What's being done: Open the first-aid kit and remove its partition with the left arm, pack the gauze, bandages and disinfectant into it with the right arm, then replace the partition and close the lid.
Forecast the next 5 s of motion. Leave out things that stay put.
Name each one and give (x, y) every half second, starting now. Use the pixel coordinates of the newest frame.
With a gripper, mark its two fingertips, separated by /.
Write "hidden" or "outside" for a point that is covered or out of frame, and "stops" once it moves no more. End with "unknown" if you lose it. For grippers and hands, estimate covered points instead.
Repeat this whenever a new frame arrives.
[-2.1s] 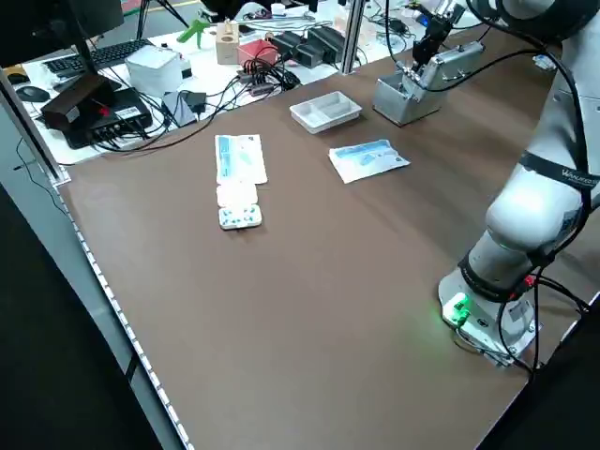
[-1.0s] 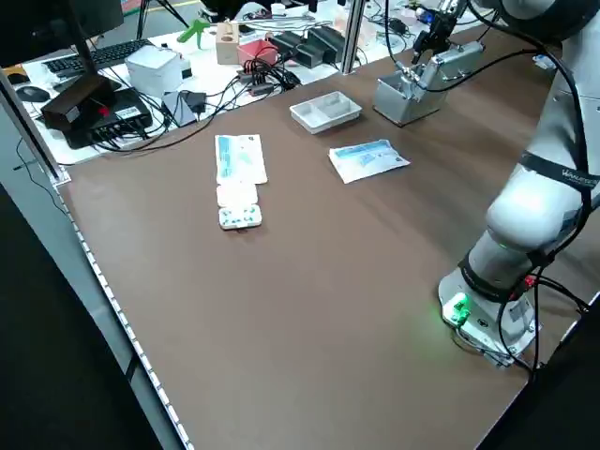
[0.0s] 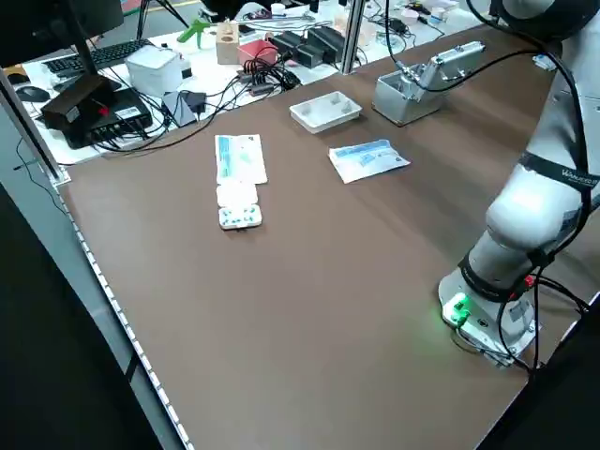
small blue and white packet: (544, 62) (544, 62) (544, 62) (544, 62) (543, 61) (542, 60) hidden hidden hidden hidden (418, 67)
right gripper: (502, 22)/(520, 28) (521, 36)/(540, 42) (533, 48)/(551, 54) (534, 57)/(551, 63) (535, 61)/(549, 66) (537, 59)/(547, 63) (523, 47)/(531, 51) (500, 30)/(508, 34) (473, 31)/(480, 35) (442, 47)/(450, 50) (414, 63)/(422, 66)

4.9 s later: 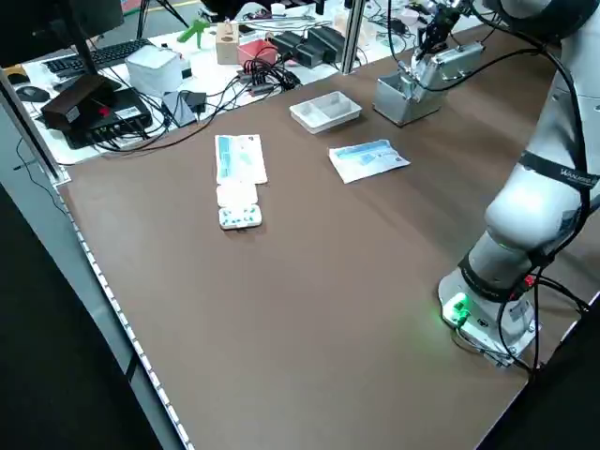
small blue and white packet: (419, 65) (411, 80) (409, 85) stops
left gripper: (320, 13)/(344, 6) (321, 16)/(347, 9) (323, 19)/(348, 12) (325, 23)/(350, 16) (322, 50)/(346, 43) (320, 78)/(343, 72) (321, 99)/(343, 93) (322, 116)/(342, 110) (323, 117)/(338, 113) (325, 119)/(334, 116) (325, 116)/(330, 113)
right gripper: (415, 61)/(423, 64) (409, 75)/(417, 78) (405, 72)/(417, 78) (401, 69)/(418, 77) (412, 56)/(429, 64) (422, 44)/(440, 52) outside outside outside outside outside

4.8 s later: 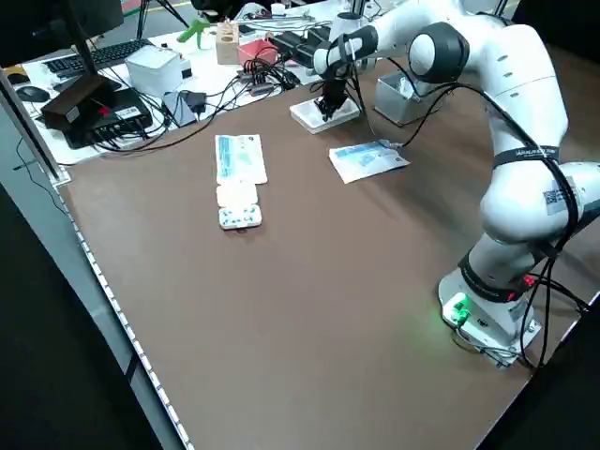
white partition tray: (325, 112) (325, 101) (331, 82) (343, 60) (364, 58) (386, 56) (398, 58) (406, 62) (413, 66) (415, 70) (415, 74)
left gripper: (325, 120)/(331, 117) (325, 109)/(330, 107) (331, 90)/(336, 87) (343, 67)/(347, 64) (365, 65)/(369, 62) (386, 62)/(391, 59) (399, 64)/(404, 61) (408, 68)/(412, 65) (416, 72)/(421, 69) (418, 76)/(423, 73) (418, 79)/(423, 76)

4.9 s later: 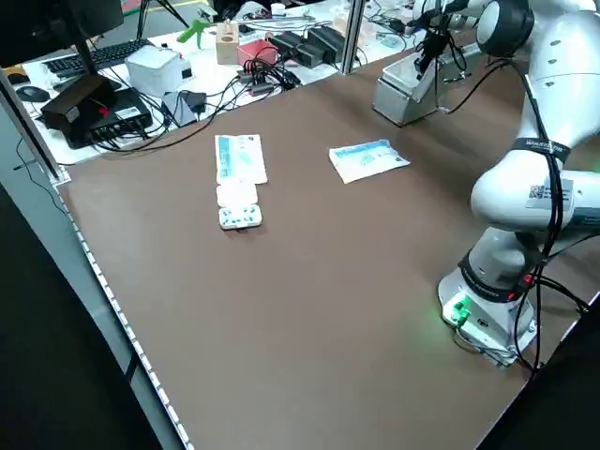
white partition tray: (415, 73) (414, 77) (412, 80) (411, 83) stops
left gripper: (418, 79)/(423, 76) (417, 82)/(422, 79) (416, 85)/(421, 82) (414, 88)/(419, 85) (412, 89)/(419, 86) (410, 89)/(420, 85) (407, 89)/(421, 84) (407, 75)/(421, 69) (407, 58)/(421, 52) (431, 53)/(441, 49) (459, 51)/(463, 49)

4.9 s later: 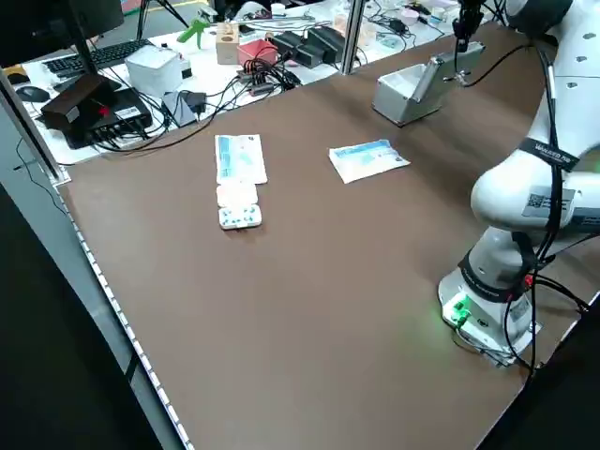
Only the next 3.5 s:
left gripper: (460, 52)/(465, 50) (448, 48)/(453, 46) (436, 44)/(441, 42) (425, 40)/(429, 38) outside outside outside outside

